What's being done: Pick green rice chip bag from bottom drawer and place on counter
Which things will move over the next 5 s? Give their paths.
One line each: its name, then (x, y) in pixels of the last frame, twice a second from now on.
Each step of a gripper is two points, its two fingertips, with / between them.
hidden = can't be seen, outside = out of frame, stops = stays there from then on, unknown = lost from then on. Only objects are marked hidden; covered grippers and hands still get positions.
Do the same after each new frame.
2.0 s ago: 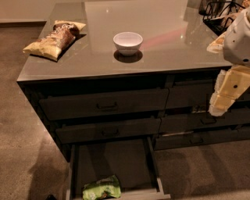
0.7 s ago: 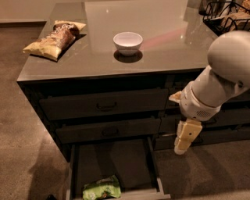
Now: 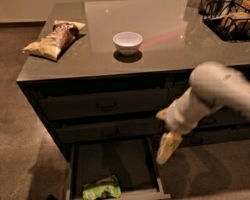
robot gripper: (156, 116)/(159, 162) (147, 135)/(148, 180) (145, 135)/(144, 178) (135, 140)/(131, 179) (126, 148)/(120, 184) (122, 148)/(118, 183) (115, 151)/(116, 183) (114, 150)/(116, 180) (111, 153)/(114, 182) (108, 160)/(112, 189) (107, 165)/(112, 191)

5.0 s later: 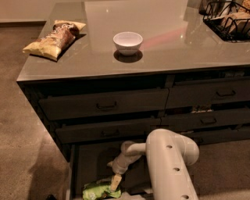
robot gripper: (107, 165)/(112, 191) (107, 166)/(111, 191) (109, 164)/(112, 193) (107, 167)/(109, 195) (104, 173)/(106, 193) (103, 171)/(107, 196) (102, 171)/(107, 197) (100, 173)/(105, 197) (99, 176)/(103, 196) (100, 179)/(103, 194) (100, 179)/(103, 192)

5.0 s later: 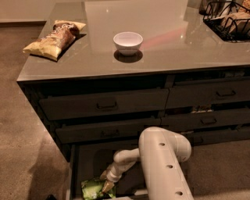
green rice chip bag: (98, 188) (97, 188) (96, 183) (98, 175) (98, 165) (98, 156) (95, 140) (97, 121) (100, 101) (94, 93) (87, 85)
robot gripper: (100, 179)/(103, 192) (101, 178)/(102, 190) (102, 173)/(103, 186) (105, 166)/(106, 179) (105, 155)/(107, 169) (106, 145)/(109, 159) (103, 127)/(107, 143) (105, 108)/(107, 123) (107, 89)/(109, 103) (103, 80)/(104, 96) (98, 72)/(100, 89)

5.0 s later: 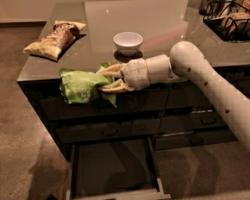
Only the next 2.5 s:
green rice chip bag: (87, 85) (81, 63) (76, 43) (76, 45) (83, 53) (91, 60)
robot gripper: (98, 72)/(100, 89) (91, 50)/(93, 66) (84, 30)/(86, 45) (85, 31)/(86, 46) (85, 30)/(87, 51) (87, 28)/(89, 55)

